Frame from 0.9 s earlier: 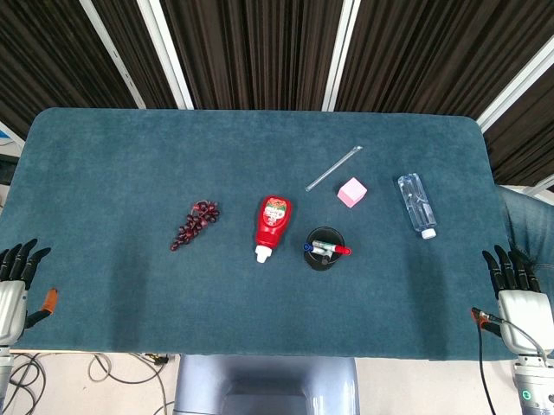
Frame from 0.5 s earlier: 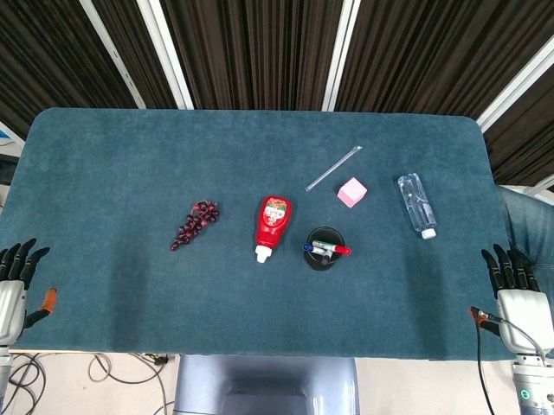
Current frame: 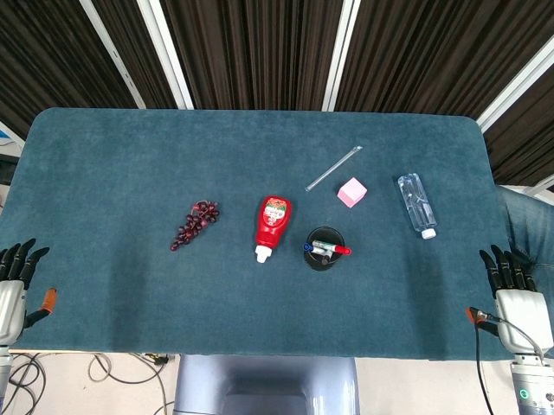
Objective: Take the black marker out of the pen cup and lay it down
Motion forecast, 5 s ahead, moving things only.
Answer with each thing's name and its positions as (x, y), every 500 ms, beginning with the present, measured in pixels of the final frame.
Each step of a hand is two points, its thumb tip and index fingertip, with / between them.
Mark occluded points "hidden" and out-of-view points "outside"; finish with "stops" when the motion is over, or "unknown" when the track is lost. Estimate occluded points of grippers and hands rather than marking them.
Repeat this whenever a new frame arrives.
right robot hand: (466, 309)/(480, 251) (451, 299)/(467, 237) (392, 285)/(397, 235) (348, 278)/(345, 239) (337, 271)/(340, 241) (331, 271)/(335, 243) (328, 269)/(331, 246) (326, 267)/(327, 253) (325, 266)/(325, 257) stops

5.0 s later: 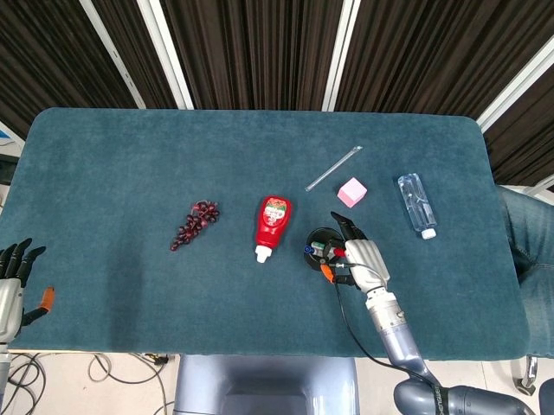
black marker: (326, 256) (332, 247) (359, 221) (384, 221) (370, 232) (359, 234) (355, 242) (351, 253) (344, 268) stops
right robot hand: (322, 265)/(325, 257) (331, 252)/(334, 244) (361, 227)/(364, 219) (387, 225)/(390, 218) (374, 234)/(377, 228) (362, 235)/(365, 229) (357, 249)/(360, 233) (358, 265)/(366, 208) (382, 271)/(391, 210) (424, 293)/(435, 232) (459, 310)/(471, 251)

